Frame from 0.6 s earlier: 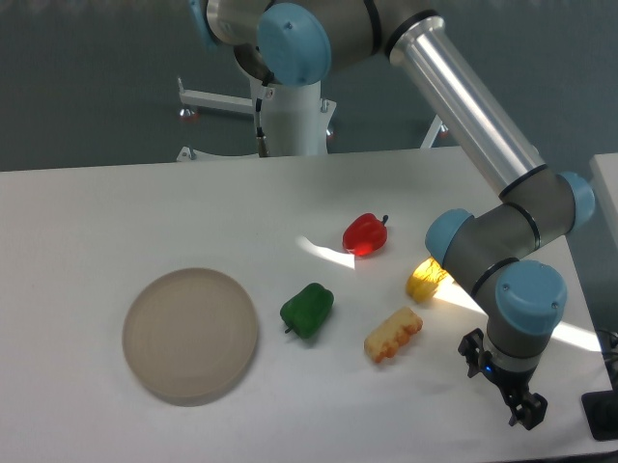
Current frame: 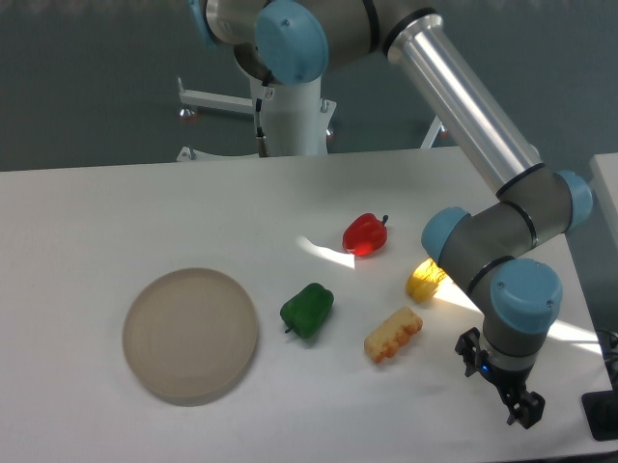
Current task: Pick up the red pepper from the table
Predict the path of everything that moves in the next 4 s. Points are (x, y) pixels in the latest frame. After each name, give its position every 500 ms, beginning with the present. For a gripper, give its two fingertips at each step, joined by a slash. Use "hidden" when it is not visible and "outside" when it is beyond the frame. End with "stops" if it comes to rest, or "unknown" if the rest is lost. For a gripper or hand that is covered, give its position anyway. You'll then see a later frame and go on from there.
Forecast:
gripper: (513, 418)/(473, 373) (500, 376)/(458, 334) (467, 297)/(428, 257) (415, 239)/(383, 201) (391, 230)/(361, 195) (380, 236)/(351, 201) (379, 243)/(351, 208) (373, 241)/(355, 218) (376, 240)/(363, 224)

